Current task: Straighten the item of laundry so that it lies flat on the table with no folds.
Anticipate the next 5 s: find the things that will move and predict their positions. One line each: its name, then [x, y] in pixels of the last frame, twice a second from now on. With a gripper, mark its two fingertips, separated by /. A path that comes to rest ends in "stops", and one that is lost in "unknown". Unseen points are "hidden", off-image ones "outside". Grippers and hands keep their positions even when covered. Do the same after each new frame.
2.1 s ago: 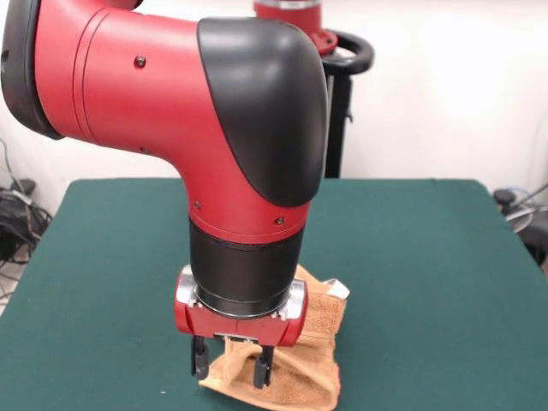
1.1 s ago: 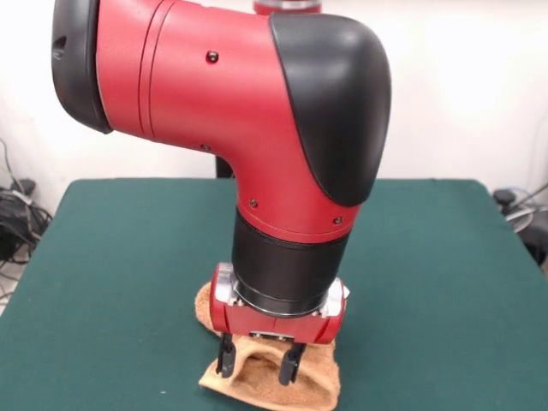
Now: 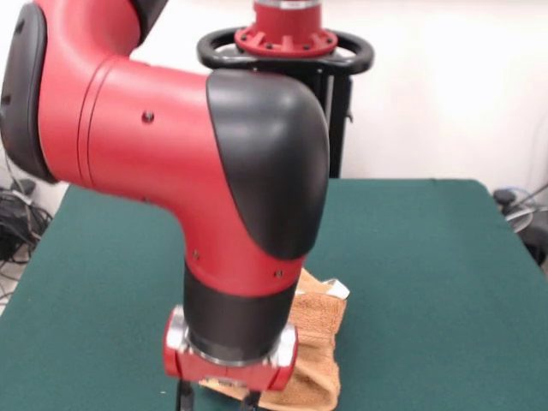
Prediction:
gripper: outside outside outside [256, 401]/[216, 397] [265, 342]/[225, 338] [262, 340]/[220, 335] [250, 385]/[207, 379] [271, 401]/[231, 397] [270, 409]/[229, 406] outside outside

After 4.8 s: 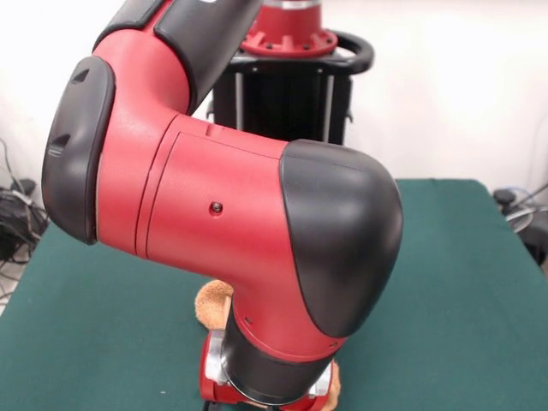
gripper: outside [284, 403]/[243, 401] [269, 393]/[227, 391] [223, 376]/[181, 372] [226, 340]/[187, 336] [256, 330]/[219, 328] [265, 330]/[229, 329] [249, 334]/[212, 331] [257, 357]/[221, 355] [272, 367]/[237, 367] [273, 378]/[238, 377]

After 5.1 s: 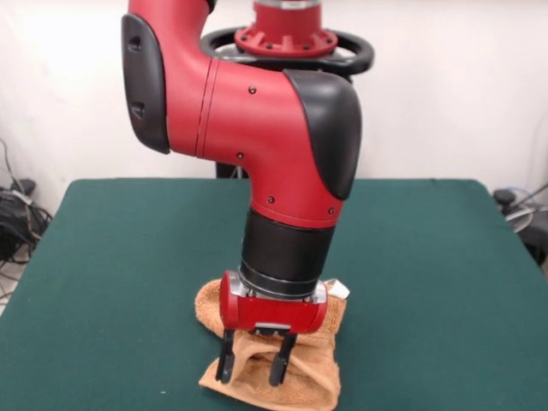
gripper: [274, 380]/[238, 379] [274, 383]/[239, 382] [277, 376]/[242, 375] [265, 355]/[232, 354] [268, 343]/[236, 342] [268, 343]/[236, 342] [266, 343]/[233, 342] [261, 342]/[239, 341] [250, 339]/[250, 339] stops

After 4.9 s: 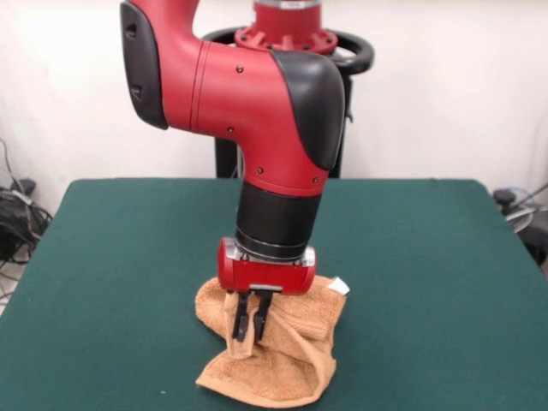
orange towel: [274, 331] [275, 329] [280, 312] [331, 298] [379, 298] [379, 304] [379, 306] [382, 303] [391, 290] [404, 283] [406, 283]
gripper: [253, 338]/[253, 338] [255, 336]/[255, 336] [283, 297]/[283, 297] [383, 224]/[383, 224] [443, 223]/[443, 223] [432, 244]/[432, 244] [420, 259]/[420, 259] [449, 259]/[449, 259] [448, 199]/[448, 199] [471, 186]/[471, 186] [473, 191]/[473, 191]

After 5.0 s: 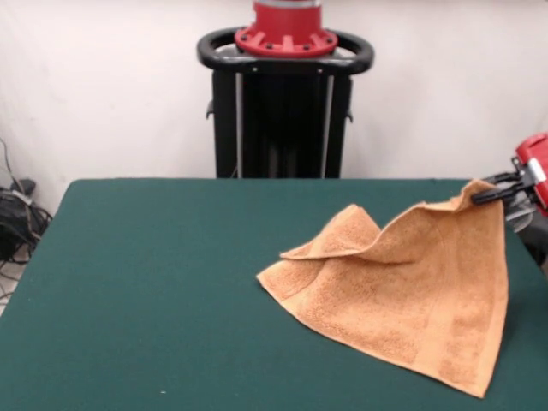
orange towel: [406, 283] [411, 272] [418, 263] [421, 262] [424, 251] [429, 224] [427, 220] [422, 227] [409, 241] [341, 248] [348, 229]
gripper: [473, 191]/[473, 191] [466, 156]/[466, 156] [455, 146]/[455, 146] [467, 146]/[467, 146] [464, 127]/[464, 127] [454, 93]/[454, 93] [445, 97]/[445, 97] [428, 114]/[428, 114] [400, 182]/[400, 182] [264, 165]/[264, 165] [308, 141]/[308, 141]

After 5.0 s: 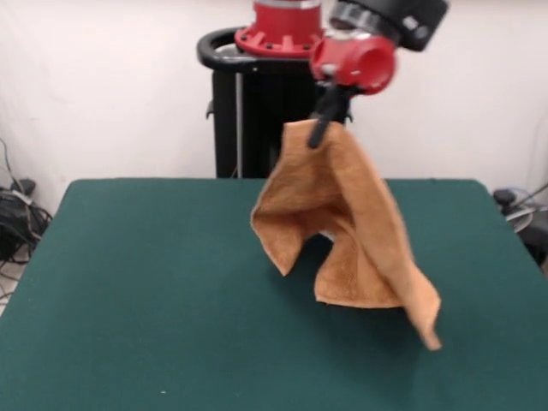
orange towel: [348, 229] [390, 232] [419, 217] [454, 146] [435, 155] [413, 207] [377, 286] [423, 296] [425, 296] [408, 303] [400, 306]
gripper: [308, 141]/[308, 141] [385, 142]/[385, 142] [438, 59]/[438, 59] outside outside [437, 17]/[437, 17] [414, 116]/[414, 116] [449, 115]/[449, 115] [442, 121]/[442, 121] [376, 141]/[376, 141] [332, 147]/[332, 147]

